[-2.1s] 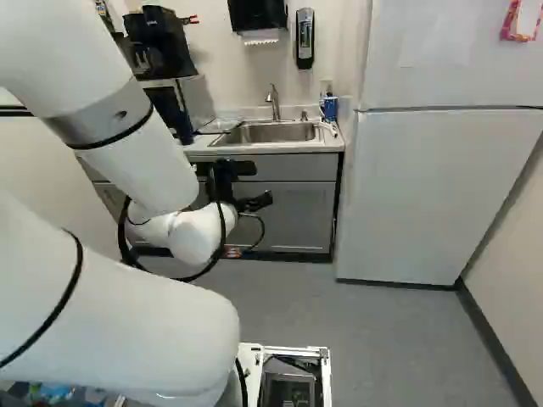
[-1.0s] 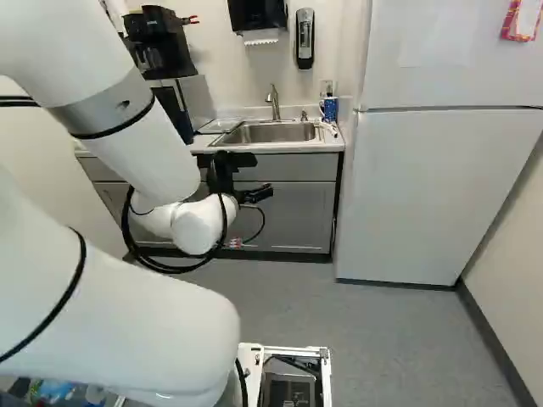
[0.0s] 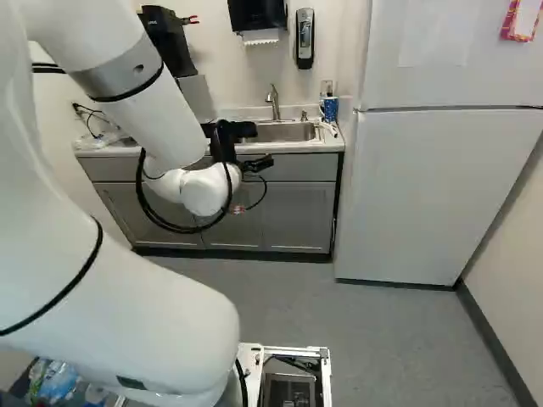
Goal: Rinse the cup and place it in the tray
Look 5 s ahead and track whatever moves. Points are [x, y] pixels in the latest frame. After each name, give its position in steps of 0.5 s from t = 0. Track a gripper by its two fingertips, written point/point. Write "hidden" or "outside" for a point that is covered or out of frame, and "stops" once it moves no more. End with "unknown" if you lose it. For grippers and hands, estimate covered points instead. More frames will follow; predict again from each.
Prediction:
black two-finger gripper: [222, 159]/[271, 159] [222, 149]/[270, 149] [222, 139]/[269, 139] [222, 129]/[268, 129] [222, 120]/[268, 120] [222, 115]/[268, 115] [222, 110]/[268, 110] [223, 105]/[268, 105] [223, 98]/[269, 98] [224, 91]/[270, 91] [224, 87]/[270, 87]

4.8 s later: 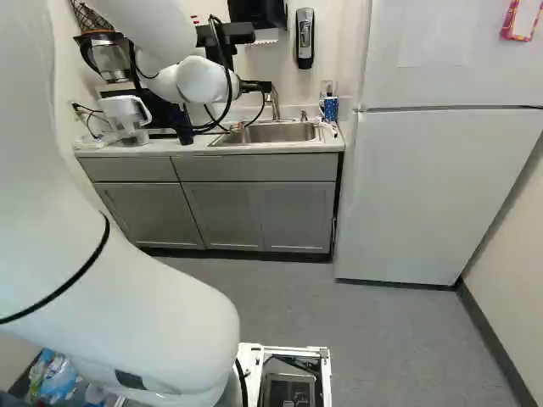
metal faucet handle: [274, 90] [272, 90] [267, 90] [262, 91] [266, 91] [275, 91] [288, 92] [303, 93] [306, 94] stops

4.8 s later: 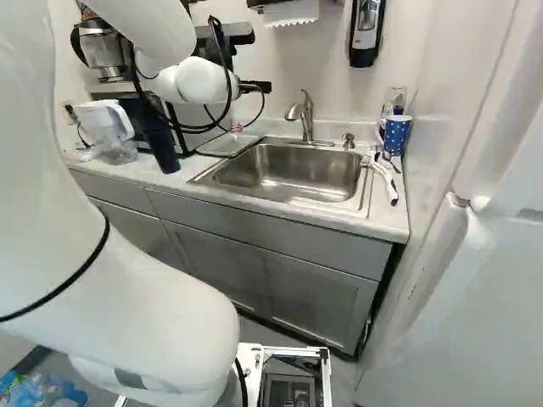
black two-finger gripper: [224, 87]/[270, 87] [224, 87]/[270, 87] [225, 88]/[271, 88] [230, 91]/[274, 91] [235, 94]/[278, 94] [242, 95]/[284, 95] [249, 96]/[291, 96] [256, 97]/[297, 97] [263, 97]/[304, 97] [267, 92]/[307, 92] [271, 88]/[310, 88]

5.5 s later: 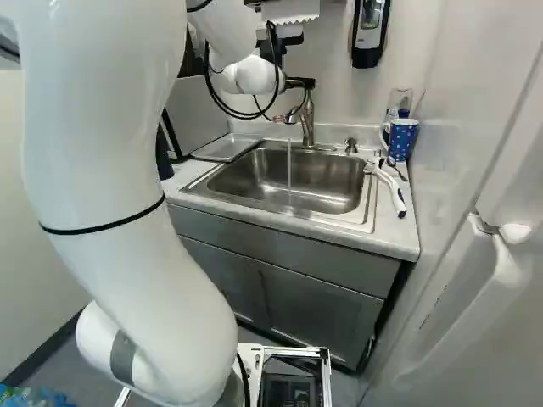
black two-finger gripper: [276, 84]/[313, 84] [277, 84]/[313, 83] [263, 87]/[302, 86] [250, 90]/[290, 90] [239, 97]/[282, 97] [233, 109]/[277, 109] [227, 121]/[272, 121] [229, 133]/[274, 134] [236, 139]/[280, 139] [243, 140]/[286, 140] [251, 141]/[294, 141]

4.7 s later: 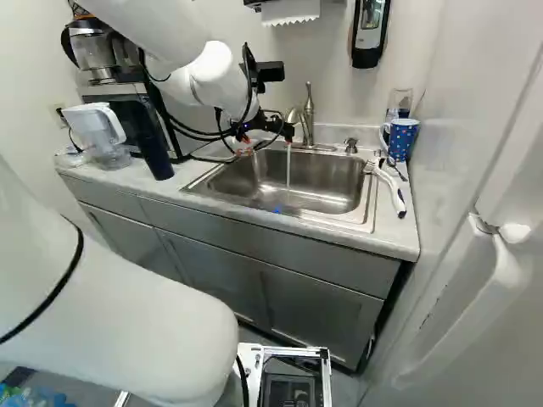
black two-finger gripper: [247, 141]/[289, 141] [254, 142]/[297, 142] [259, 142]/[303, 143] [258, 142]/[302, 143] [244, 143]/[288, 143] [230, 143]/[274, 142] [214, 145]/[260, 142] [199, 146]/[246, 142] [183, 149]/[231, 143] [167, 151]/[215, 144] [150, 154]/[199, 146]

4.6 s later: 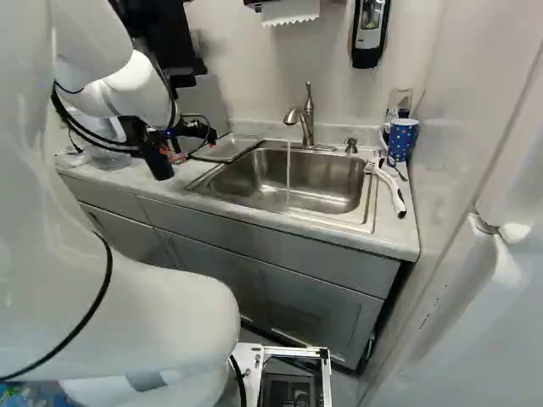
black two-finger gripper: [164, 152]/[211, 144] [147, 154]/[196, 146] [130, 157]/[181, 148] [119, 158]/[171, 148] [120, 158]/[171, 148] [117, 154]/[168, 147] [115, 151]/[167, 145] [118, 152]/[170, 145] [124, 152]/[175, 147] [129, 152]/[179, 148] [132, 153]/[181, 149]

